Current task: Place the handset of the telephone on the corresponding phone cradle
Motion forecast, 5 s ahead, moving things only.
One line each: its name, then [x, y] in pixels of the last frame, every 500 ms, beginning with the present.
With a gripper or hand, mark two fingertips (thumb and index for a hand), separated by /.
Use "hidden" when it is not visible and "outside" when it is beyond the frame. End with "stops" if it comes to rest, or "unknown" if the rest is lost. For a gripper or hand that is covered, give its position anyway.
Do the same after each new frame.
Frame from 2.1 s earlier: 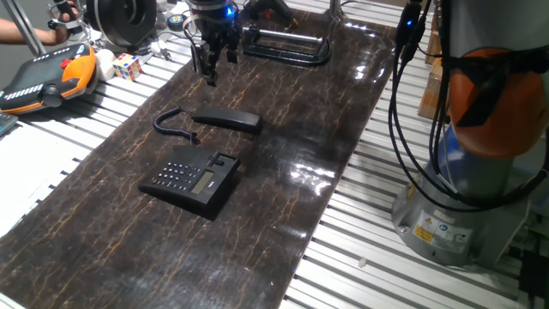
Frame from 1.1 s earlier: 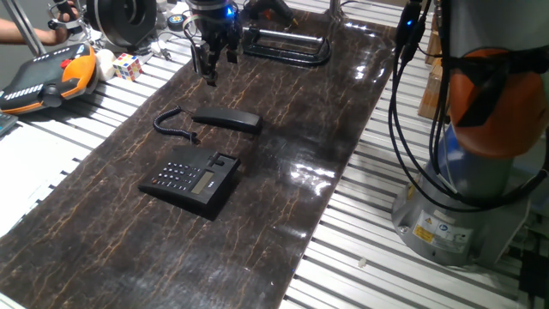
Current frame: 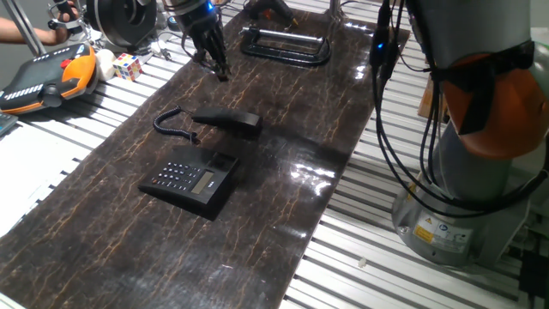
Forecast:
human hand: [66, 30]/[75, 11] [66, 30]/[75, 11] [65, 27]/[75, 8] [49, 15]/[53, 3] outside outside [38, 12]/[44, 2] [44, 16]/[51, 4] [48, 21]/[57, 5] stops
gripper: [225, 78]/[227, 75] [226, 76]/[226, 76] [226, 76]/[226, 76] [225, 76]/[225, 76] [226, 76]/[226, 76] [218, 83]/[222, 73] [210, 89]/[219, 69] [207, 102]/[216, 81] [211, 117]/[220, 97] [217, 120]/[228, 101] [220, 124]/[231, 105]

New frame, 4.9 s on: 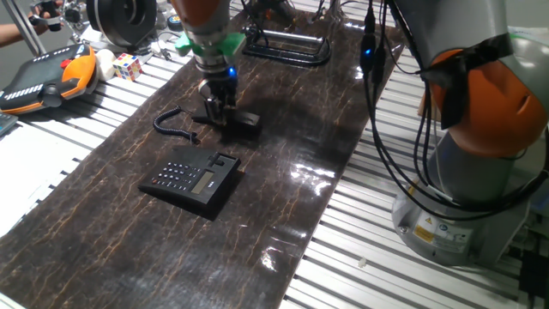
black telephone handset: [227, 119] [227, 119] [227, 119] [226, 118] [221, 112] [211, 104] [203, 107] [201, 115] [201, 115] [201, 115] [196, 122]
human hand: [51, 21]/[60, 5] [51, 22]/[61, 6] [52, 23]/[62, 7] [51, 22]/[60, 6] [46, 18]/[54, 4] [34, 10]/[41, 2] [27, 12]/[34, 2] [27, 14]/[35, 3] [27, 14]/[35, 3] outside outside
gripper: [220, 123]/[231, 104] [221, 125]/[232, 107] [224, 125]/[233, 109] [225, 124]/[231, 112] [222, 118]/[228, 106] [209, 110]/[217, 98] [195, 113]/[205, 100] [194, 120]/[204, 107] [195, 120]/[204, 107] [196, 120]/[204, 106] [193, 126]/[202, 112]

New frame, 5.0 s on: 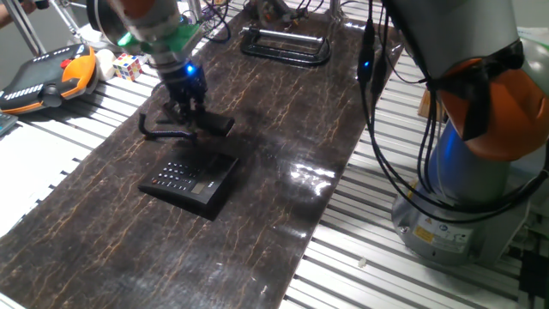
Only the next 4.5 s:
black telephone handset: [196, 122] [191, 135] [196, 145] [199, 151] stops
gripper: [193, 126]/[202, 112] [187, 140]/[196, 126] [192, 150]/[201, 136] [195, 158]/[204, 144] [194, 159]/[204, 145] [194, 159]/[204, 144] [191, 158]/[204, 139] [190, 136]/[202, 118] [202, 105]/[205, 101] [217, 86]/[217, 86]

